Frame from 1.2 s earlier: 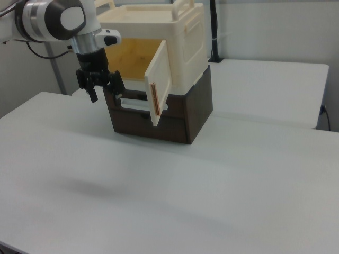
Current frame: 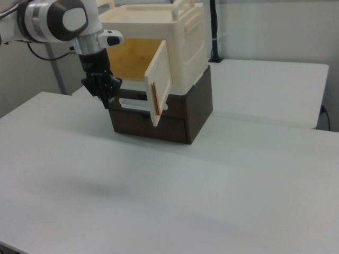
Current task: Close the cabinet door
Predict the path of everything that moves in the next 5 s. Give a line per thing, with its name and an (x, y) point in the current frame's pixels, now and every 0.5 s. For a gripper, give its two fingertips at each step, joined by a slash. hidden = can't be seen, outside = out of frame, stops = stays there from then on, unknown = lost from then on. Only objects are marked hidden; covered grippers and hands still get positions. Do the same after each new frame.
cream cabinet door with copper handle: (158, 81) (158, 81) (158, 81) (156, 80) (145, 75) (134, 70) (130, 66) (135, 62) stops
gripper: (112, 109)/(109, 108) (114, 92)/(114, 92) (126, 49)/(126, 49) (160, 44)/(160, 44) (166, 59)/(166, 59) (130, 61)/(129, 61) (130, 63)/(130, 63) (130, 67)/(130, 67) (122, 78)/(122, 78) (118, 66)/(118, 66) (121, 59)/(121, 59)

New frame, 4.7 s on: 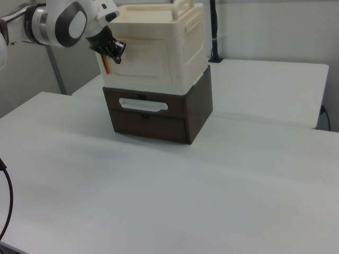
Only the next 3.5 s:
gripper: (120, 61)/(119, 61) (121, 59)/(121, 59) (124, 53)/(123, 53) (124, 54)/(124, 54) (124, 83)/(124, 83) (121, 99)/(121, 98) (120, 104)/(115, 104) (130, 104)/(108, 102)

